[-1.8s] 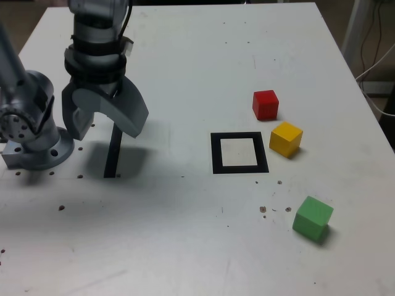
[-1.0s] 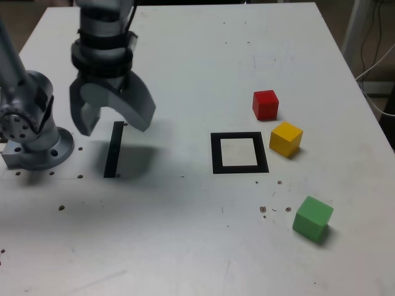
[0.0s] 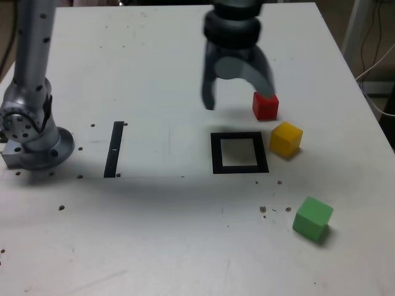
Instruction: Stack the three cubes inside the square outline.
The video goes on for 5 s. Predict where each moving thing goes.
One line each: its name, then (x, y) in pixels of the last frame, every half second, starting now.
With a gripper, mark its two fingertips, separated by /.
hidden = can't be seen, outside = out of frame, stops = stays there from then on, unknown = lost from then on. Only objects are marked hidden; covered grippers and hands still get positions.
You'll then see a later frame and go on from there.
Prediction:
red cube: (265, 105) (265, 105) (265, 105) (265, 105) (259, 102) (243, 104) (234, 121) (239, 140) (237, 142) stops
gripper: (266, 110)/(213, 102) (296, 105)/(247, 102) (282, 116)/(250, 114) (266, 112)/(252, 111) (265, 112)/(252, 111) (245, 104)/(231, 103) (237, 130)/(221, 128) (246, 150)/(230, 148) (273, 151)/(222, 144) (274, 117)/(220, 113) (310, 123)/(256, 110)

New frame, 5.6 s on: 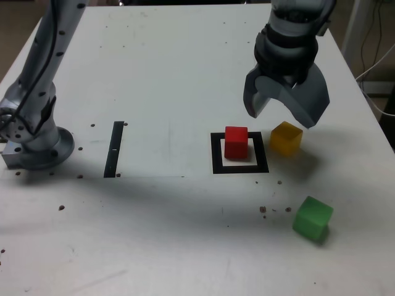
yellow cube: (286, 139) (286, 139) (286, 139) (287, 139) (288, 135) (261, 112) (250, 112) (245, 118) (239, 124) stops
gripper: (314, 136)/(264, 110) (316, 147)/(272, 119) (297, 151)/(277, 138) (295, 149)/(280, 139) (296, 148)/(280, 138) (285, 119)/(265, 113) (245, 116)/(225, 113) (245, 127)/(226, 124) (278, 131)/(226, 125) (276, 128)/(221, 121) (278, 98)/(219, 93)

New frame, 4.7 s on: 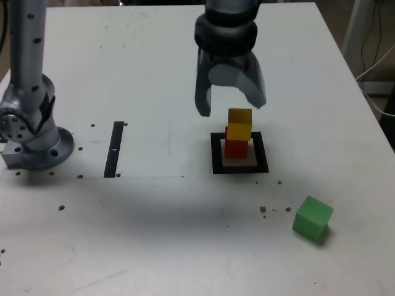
green cube: (312, 218) (312, 218) (312, 218) (312, 218) (312, 218) (312, 218) (307, 215) (294, 184) (266, 106) (243, 85) (243, 95)
gripper: (265, 114)/(210, 108) (292, 104)/(231, 95) (333, 146)/(265, 128) (353, 210)/(286, 179) (352, 240)/(292, 208) (314, 230)/(297, 221) (311, 232)/(295, 223) (304, 209)/(288, 200) (273, 114)/(256, 110) (250, 100)/(233, 98) (248, 108)/(232, 107)

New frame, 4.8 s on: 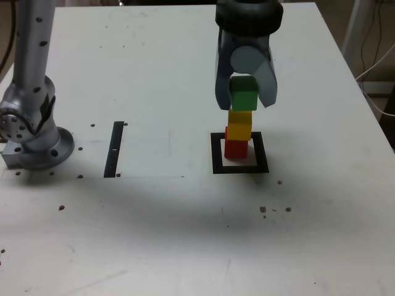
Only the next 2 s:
green cube: (244, 93) (243, 99) (242, 104) stops
gripper: (251, 106)/(235, 104) (255, 115)/(232, 113) (283, 121)/(227, 113) (276, 102)/(218, 97) (233, 86)/(174, 83)

